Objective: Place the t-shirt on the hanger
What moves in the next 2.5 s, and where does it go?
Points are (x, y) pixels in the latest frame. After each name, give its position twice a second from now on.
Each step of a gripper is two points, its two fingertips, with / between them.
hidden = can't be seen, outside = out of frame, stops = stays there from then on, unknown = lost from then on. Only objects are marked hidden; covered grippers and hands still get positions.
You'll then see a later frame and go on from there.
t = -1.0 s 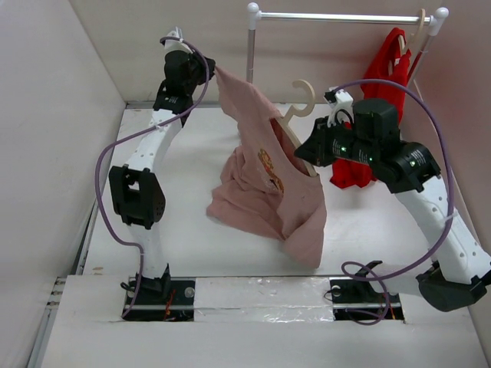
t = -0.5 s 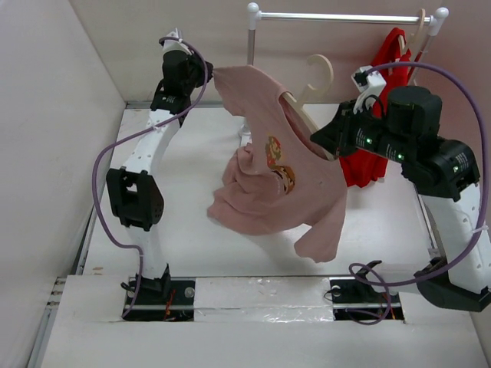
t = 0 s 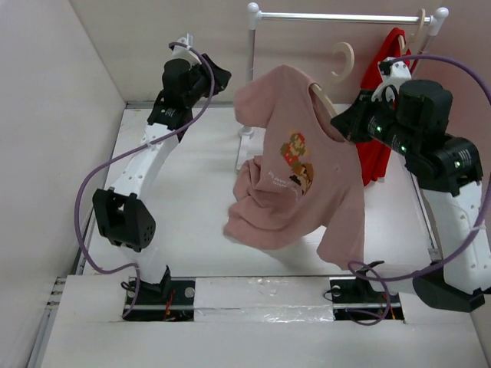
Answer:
pink t-shirt: (300, 169) (322, 148) (334, 133) (338, 127) (338, 130) (340, 130)
beige hanger: (326, 102) (373, 67) (387, 53) (382, 49) (385, 54) (387, 55)
robot's left gripper: (223, 75)/(228, 73) (227, 116)/(236, 116) (222, 134)/(231, 134) (224, 139)/(233, 141) (223, 140)/(239, 142) (208, 122)/(228, 121)
robot's right gripper: (335, 116)/(337, 116) (370, 81)/(372, 82) (384, 56)/(385, 56) (373, 63)/(375, 63) (362, 65)/(385, 78) (310, 98)/(332, 99)

